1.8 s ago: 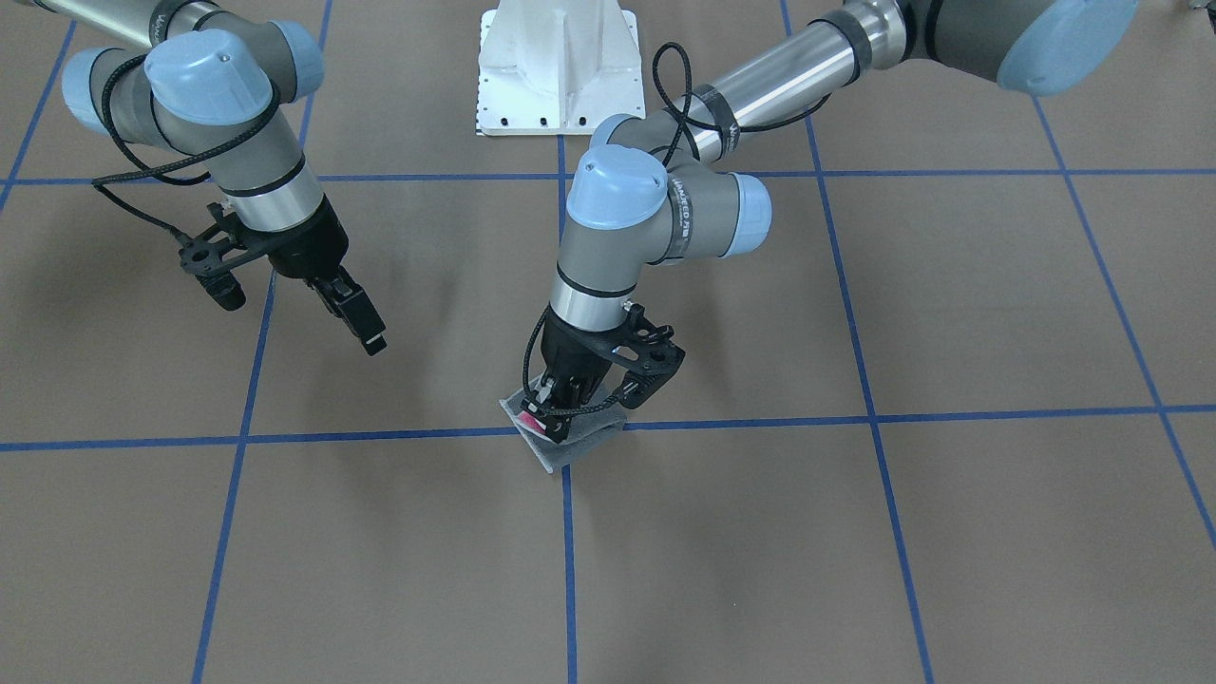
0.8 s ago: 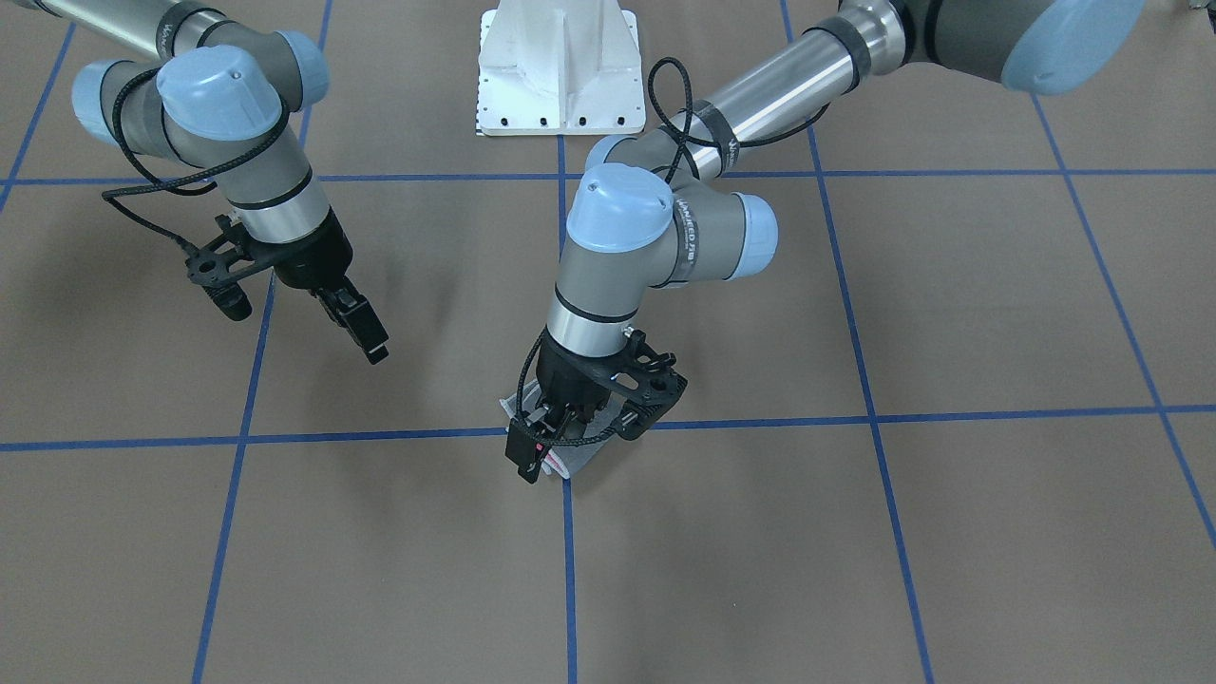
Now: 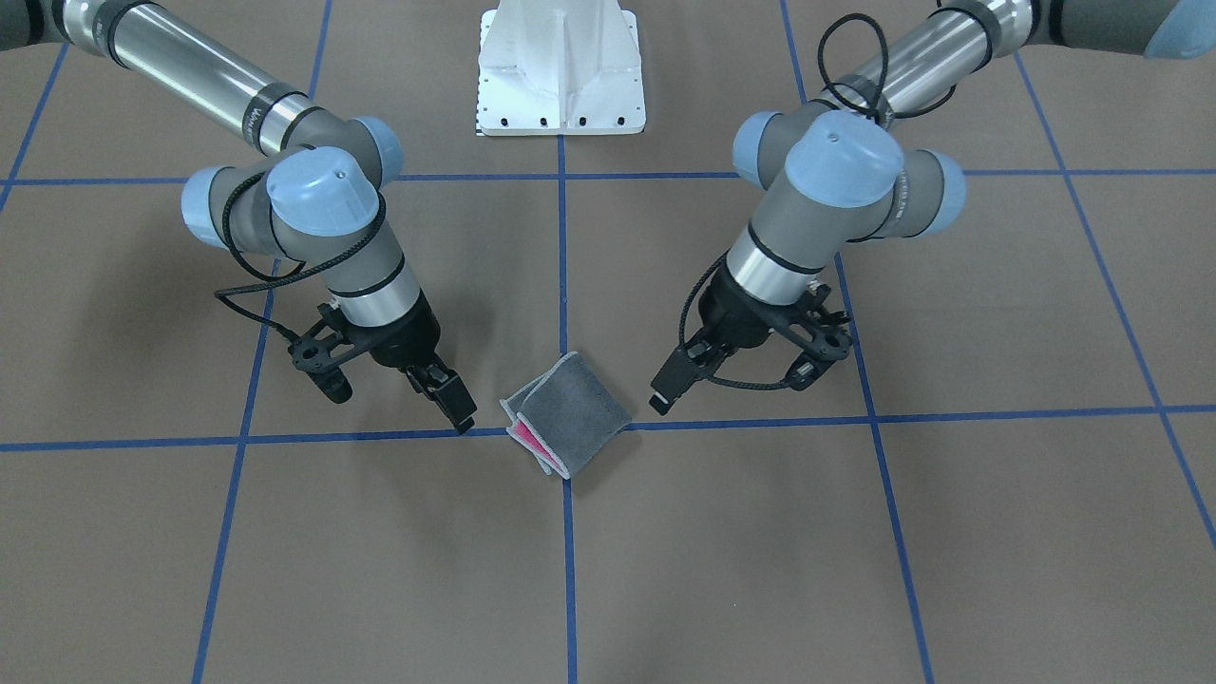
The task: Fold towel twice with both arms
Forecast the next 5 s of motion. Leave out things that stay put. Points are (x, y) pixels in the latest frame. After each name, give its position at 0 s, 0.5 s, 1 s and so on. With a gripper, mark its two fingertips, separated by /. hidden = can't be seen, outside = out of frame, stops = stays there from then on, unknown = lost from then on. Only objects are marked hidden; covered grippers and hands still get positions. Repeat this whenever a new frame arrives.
robot's left gripper: (707, 374)/(663, 407) (776, 363)/(735, 393) (780, 363)/(739, 393) (780, 363)/(739, 393) (778, 362)/(737, 393) (777, 362)/(736, 393) (774, 362)/(732, 393) (771, 362)/(730, 392) (770, 361)/(728, 392) (767, 362)/(725, 393) (737, 377)/(693, 410)
robot's right gripper: (467, 431)/(427, 393) (524, 446)/(482, 417) (537, 445)/(495, 423) (535, 450)/(499, 431) (533, 449)/(507, 435) (529, 448)/(511, 438) (520, 442)/(520, 442) (527, 435)/(527, 435) (514, 426)/(514, 426) stops

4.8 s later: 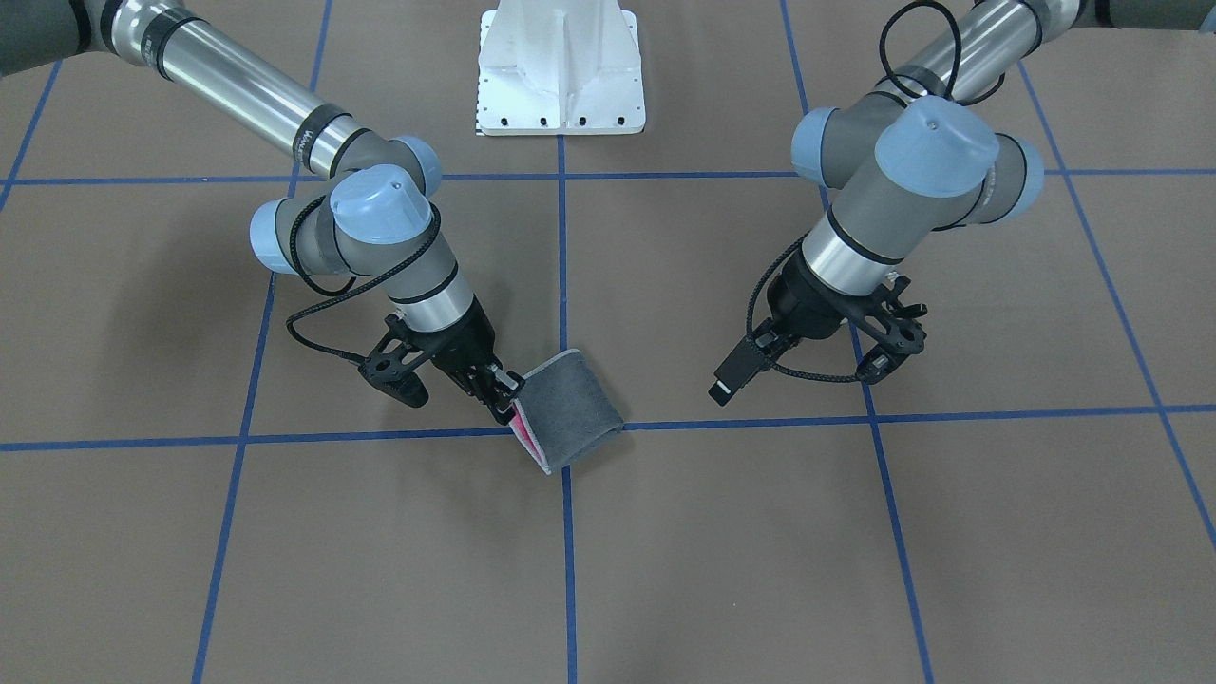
robot's left gripper: (760, 366)/(718, 398) (712, 382)/(669, 414) (645, 411)/(641, 414) (616, 413)/(616, 413) (606, 420)/(606, 420) (606, 421)/(606, 421) (610, 422)/(610, 422) (609, 423)/(609, 423) (595, 432)/(595, 432) stops

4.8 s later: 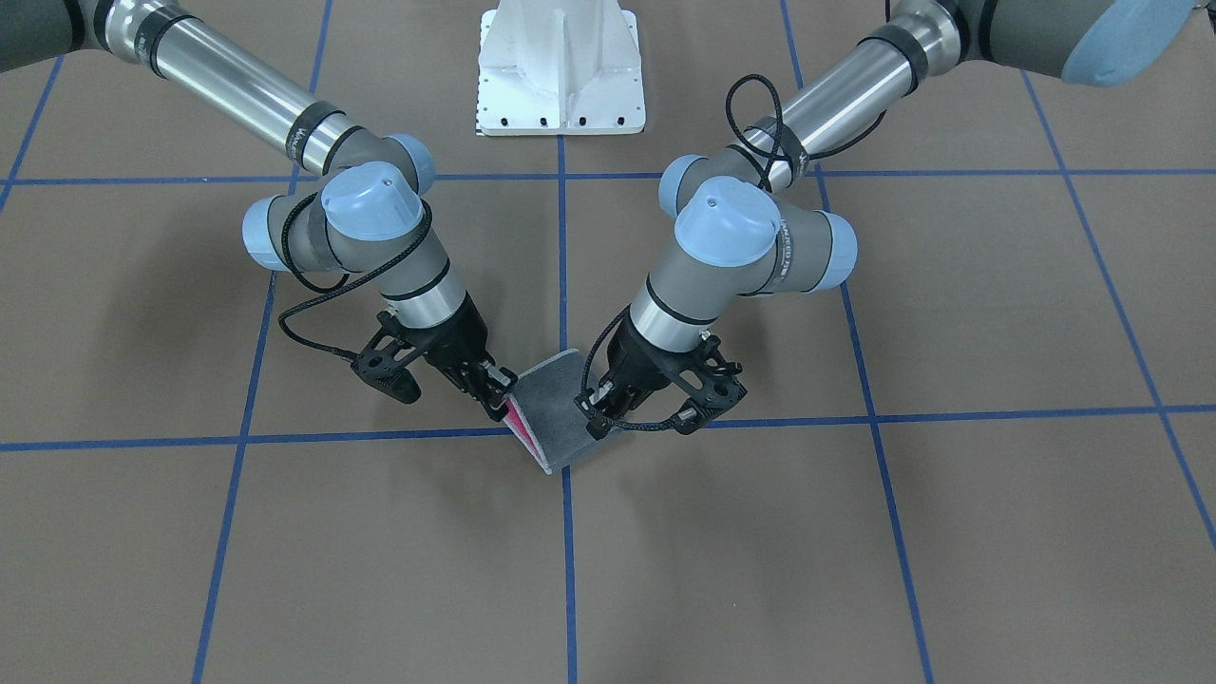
robot's left gripper: (593, 434)/(593, 434) (592, 432)/(592, 432) (597, 436)/(597, 436) (638, 438)/(635, 440) (667, 429)/(648, 443) stops
robot's right gripper: (501, 418)/(500, 418) (511, 419)/(487, 408) (531, 404)/(485, 382) (535, 403)/(498, 374) (534, 406)/(509, 382) (538, 406)/(514, 384) (535, 403)/(522, 391) (531, 395)/(530, 394) (528, 393)/(527, 392) stops

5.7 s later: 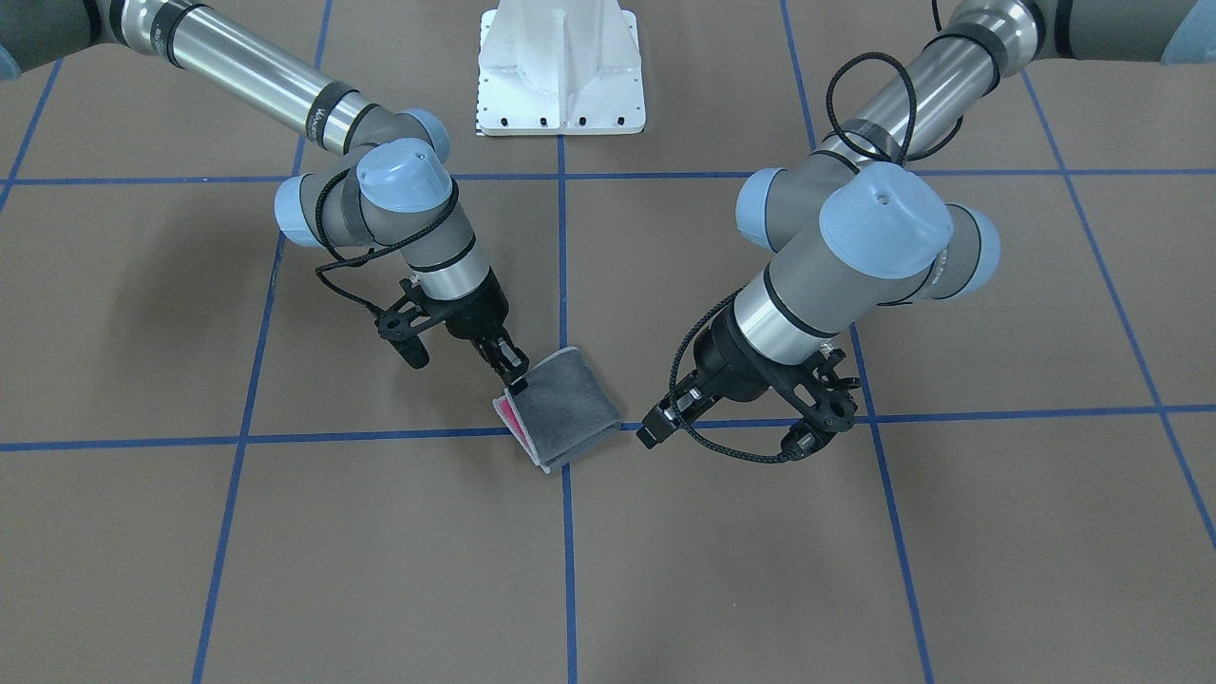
robot's right gripper: (522, 395)/(519, 392) (523, 393)/(522, 392) (521, 389)/(519, 388) (516, 391)/(515, 390) (515, 393)/(509, 388) (512, 395)/(505, 388) (512, 394)/(505, 388) (510, 390)/(510, 390) (510, 389)/(510, 389) (513, 396)/(495, 381) (518, 395)/(496, 377)

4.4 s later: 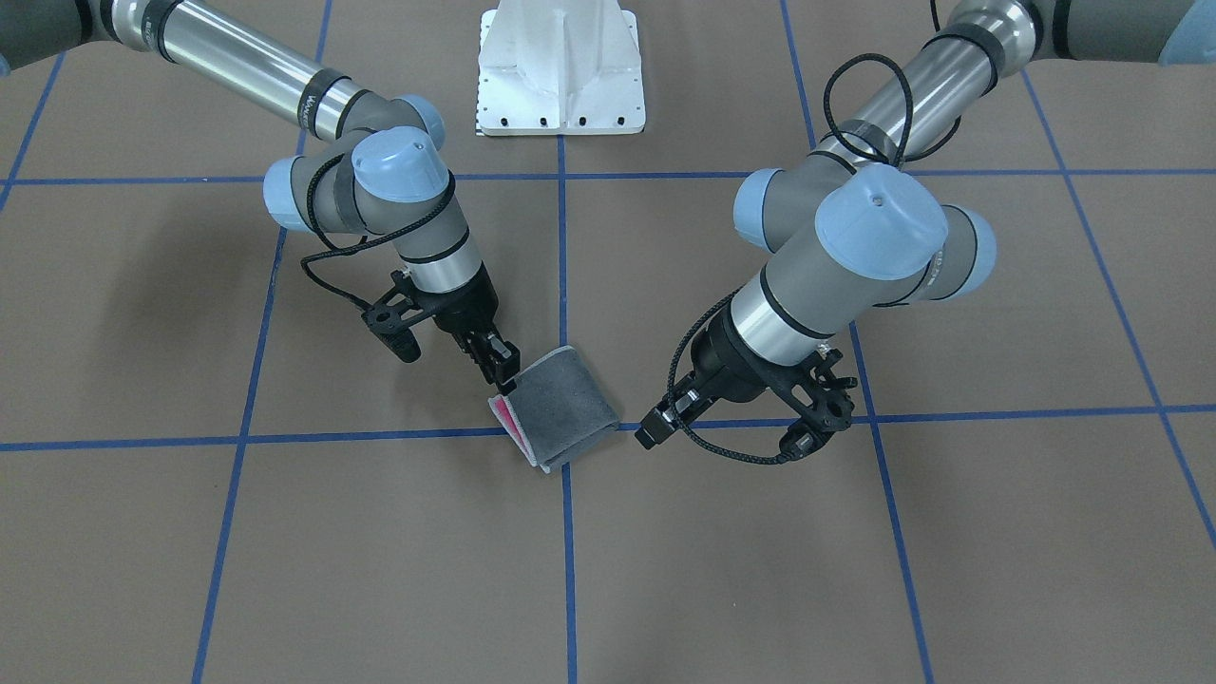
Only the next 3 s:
robot's left gripper: (660, 428)/(642, 443) (660, 428)/(642, 443) (674, 431)/(654, 448) (838, 404)/(794, 431) (1094, 364)/(1032, 359) outside/(1206, 308) outside/(1206, 288)
robot's right gripper: (509, 392)/(501, 387) (517, 395)/(495, 377) (501, 408)/(478, 388) (395, 409)/(352, 381) (162, 394)/(100, 383) outside outside

